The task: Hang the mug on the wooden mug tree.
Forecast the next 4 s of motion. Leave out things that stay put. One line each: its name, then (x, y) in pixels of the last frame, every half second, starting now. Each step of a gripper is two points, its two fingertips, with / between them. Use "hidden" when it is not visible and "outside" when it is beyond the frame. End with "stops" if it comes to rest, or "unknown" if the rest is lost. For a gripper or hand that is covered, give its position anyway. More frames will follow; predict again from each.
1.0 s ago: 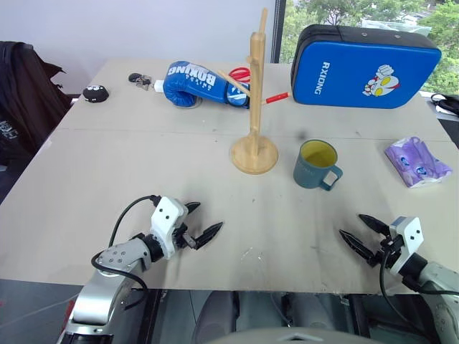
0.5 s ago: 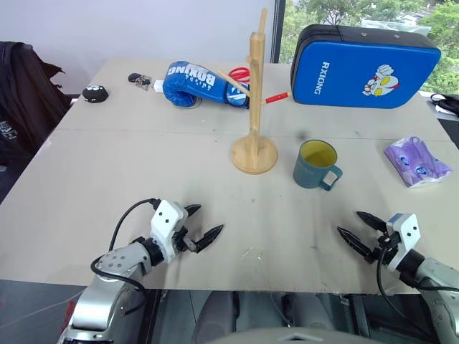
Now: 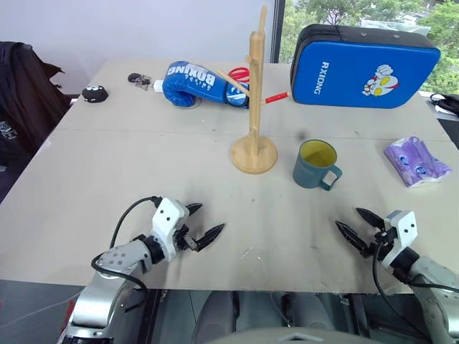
teal mug with yellow interior: (316, 165) (316, 165) (317, 166) (314, 162) (299, 117) (279, 124) (271, 131) (274, 132) (275, 132)
left gripper: (203, 204)/(225, 223) (235, 178)/(255, 208) (239, 171)/(260, 200) (239, 157)/(264, 184) (229, 123)/(263, 144) (197, 133)/(235, 154) (187, 137)/(226, 158) (189, 175)/(222, 195) (189, 206)/(216, 224)
right gripper: (355, 208)/(335, 220) (346, 176)/(321, 183) (341, 172)/(329, 176) (334, 157)/(328, 163) (315, 97)/(313, 105) (288, 98)/(288, 105) (288, 83)/(286, 109) (318, 148)/(308, 170) (334, 203)/(319, 219)

